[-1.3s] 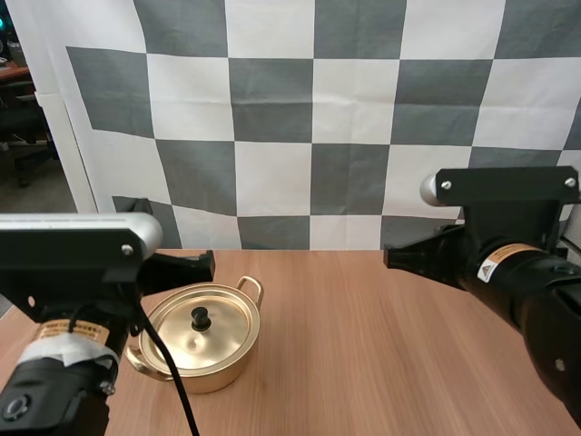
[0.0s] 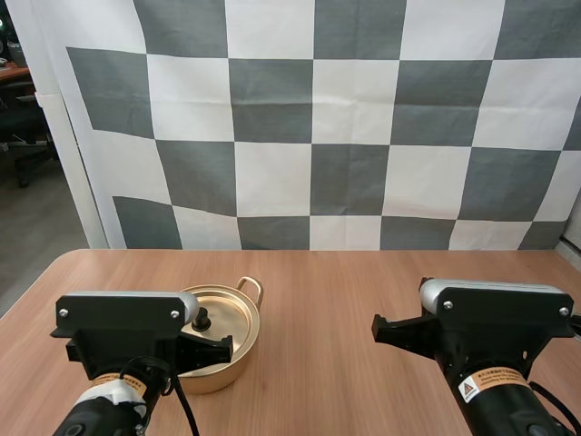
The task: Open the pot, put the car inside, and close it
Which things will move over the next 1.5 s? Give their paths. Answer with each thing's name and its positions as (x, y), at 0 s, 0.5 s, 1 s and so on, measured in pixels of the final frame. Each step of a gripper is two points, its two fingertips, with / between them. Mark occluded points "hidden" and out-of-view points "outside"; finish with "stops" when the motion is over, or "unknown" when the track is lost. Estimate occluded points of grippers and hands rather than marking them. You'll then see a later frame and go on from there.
robot's right gripper: (428, 287)/(429, 287) (431, 313)/(431, 313) stops

